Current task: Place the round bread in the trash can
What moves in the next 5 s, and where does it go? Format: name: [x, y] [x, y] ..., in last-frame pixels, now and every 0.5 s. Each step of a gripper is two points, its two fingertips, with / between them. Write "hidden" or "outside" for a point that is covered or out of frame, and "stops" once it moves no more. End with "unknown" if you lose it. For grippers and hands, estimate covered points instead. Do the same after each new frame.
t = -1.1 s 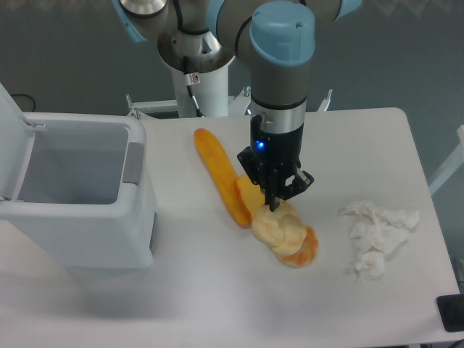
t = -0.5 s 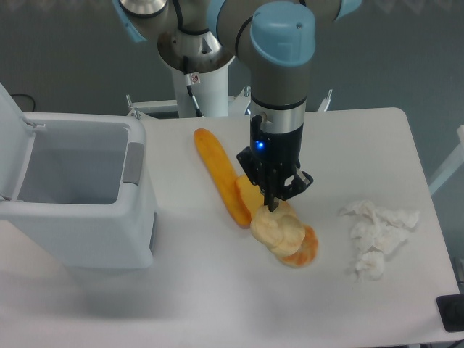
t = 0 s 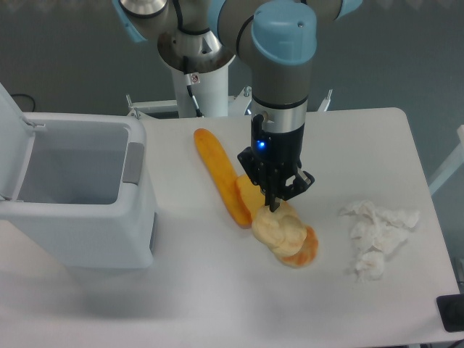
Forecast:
pale round bread roll: [279, 229] [284, 229] [284, 222] [238, 200] [172, 182] [105, 166] [80, 154] [78, 155] [83, 173] [93, 200] [98, 212]
gripper: [273, 207]/[271, 206] [274, 208]/[272, 207] [278, 202]/[276, 201] [238, 175]/[235, 175] [138, 164]/[136, 163] [84, 147]/[82, 145] [79, 131]/[77, 129] [77, 134]/[74, 132] [81, 140]/[64, 128] [90, 139]/[53, 113] [155, 144]/[114, 121]

